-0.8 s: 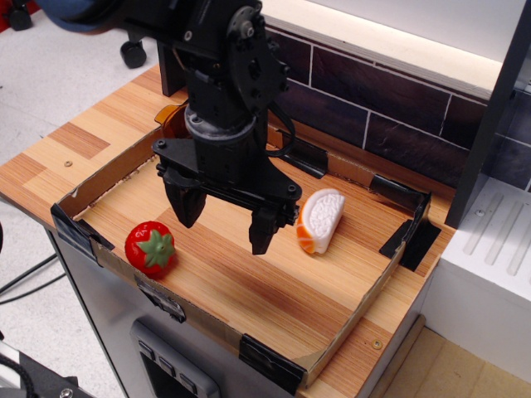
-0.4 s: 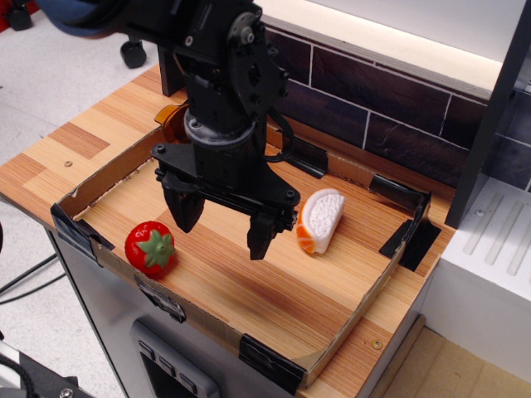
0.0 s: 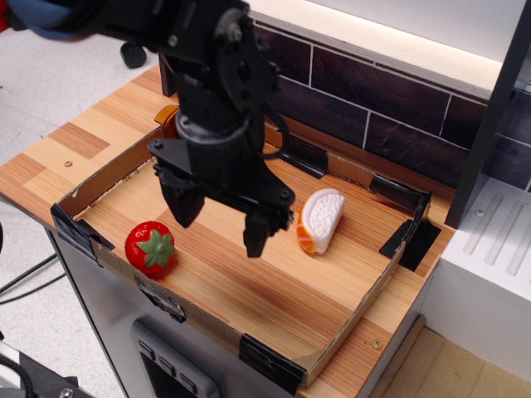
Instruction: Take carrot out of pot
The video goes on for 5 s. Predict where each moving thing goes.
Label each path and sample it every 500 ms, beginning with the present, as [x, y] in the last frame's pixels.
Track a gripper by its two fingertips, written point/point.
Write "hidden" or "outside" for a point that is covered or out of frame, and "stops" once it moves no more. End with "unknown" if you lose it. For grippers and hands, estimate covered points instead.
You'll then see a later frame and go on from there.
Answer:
orange toy carrot: hidden [227, 151] [227, 151] [227, 151] [224, 149] [218, 146] [211, 140] [202, 111] [210, 132] [239, 235] [251, 295]
black robot gripper: [185, 226]/[254, 256] [169, 121]/[237, 139] [173, 111]/[233, 128] [176, 128]/[232, 141] [180, 140]/[232, 149] [186, 145]/[235, 151] [188, 145]/[230, 151] [181, 119]/[223, 124] [188, 140]/[232, 148] [216, 238]/[259, 256] [222, 296]/[270, 324]

